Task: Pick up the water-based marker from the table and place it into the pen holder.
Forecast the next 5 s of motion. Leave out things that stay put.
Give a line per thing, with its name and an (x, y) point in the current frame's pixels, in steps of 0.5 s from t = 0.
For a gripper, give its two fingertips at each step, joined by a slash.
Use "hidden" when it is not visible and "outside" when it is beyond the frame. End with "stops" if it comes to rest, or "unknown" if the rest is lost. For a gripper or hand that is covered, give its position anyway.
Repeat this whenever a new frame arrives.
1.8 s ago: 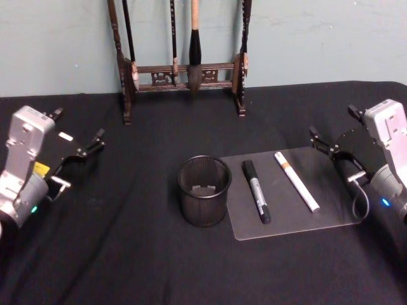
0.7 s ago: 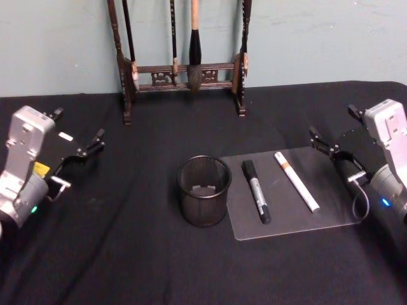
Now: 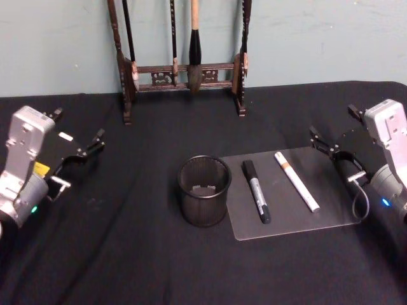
robot's right gripper: (314, 133)/(351, 112) (315, 135)/(351, 114) (297, 143)/(330, 125) (277, 157)/(307, 139) (271, 171)/(300, 153) (272, 178)/(301, 161) (272, 181)/(301, 164) (273, 181)/(302, 164) (273, 181)/(301, 165) (279, 177)/(295, 167) (285, 174)/(291, 171)

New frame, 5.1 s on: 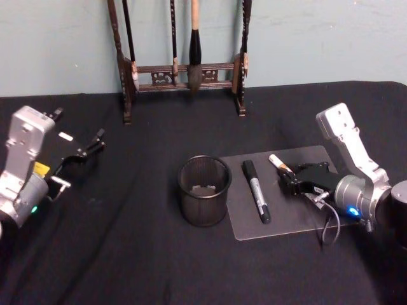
white marker with orange band: (296, 182) (295, 157) (265, 123) (225, 115) (203, 132) (193, 140) (189, 151) (189, 152) (199, 177) stops
robot's right gripper: (285, 174)/(291, 171) (283, 147)/(289, 143) (252, 112)/(258, 108) (214, 105)/(220, 100) (193, 121)/(198, 117) (182, 131)/(187, 126) (177, 142)/(182, 137) (177, 144)/(183, 139) (169, 148)/(187, 132) (169, 148)/(197, 124) (219, 128)/(251, 108)

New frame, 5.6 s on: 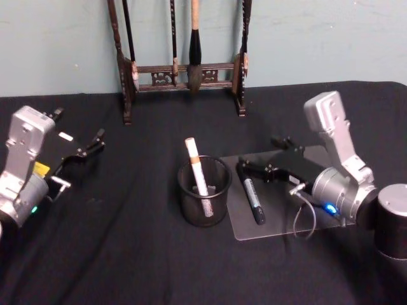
black marker with grey label: (251, 192) (251, 192) (251, 192) (251, 192) (251, 192) (251, 192) (252, 192) (256, 185) (257, 156) (243, 132) (214, 138)
robot's right gripper: (243, 163)/(273, 144) (239, 183)/(269, 163) (235, 187)/(264, 168) (233, 189)/(262, 171) (233, 191)/(262, 172) (235, 189)/(260, 173) (242, 185)/(253, 177) (245, 183)/(252, 179) (249, 145)/(257, 140) (230, 117)/(238, 112) (195, 126)/(203, 120)

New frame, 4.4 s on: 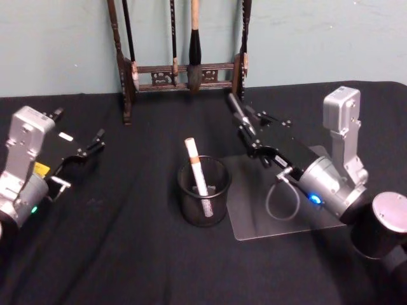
white marker with orange band: (200, 177) (200, 177) (200, 177) (200, 177) (202, 177) (209, 176) stops
black marker with grey label: (249, 130) (220, 137) (200, 145) (197, 151) (196, 159) (199, 182) stops
robot's right gripper: (237, 119)/(245, 114) (200, 123)/(208, 117) (188, 132)/(196, 126) (184, 141)/(191, 135) (183, 142)/(191, 136) (176, 146)/(196, 130) (173, 150)/(202, 127) (222, 118)/(256, 98) (268, 136)/(304, 120) (266, 146)/(301, 129) (265, 145)/(300, 129)

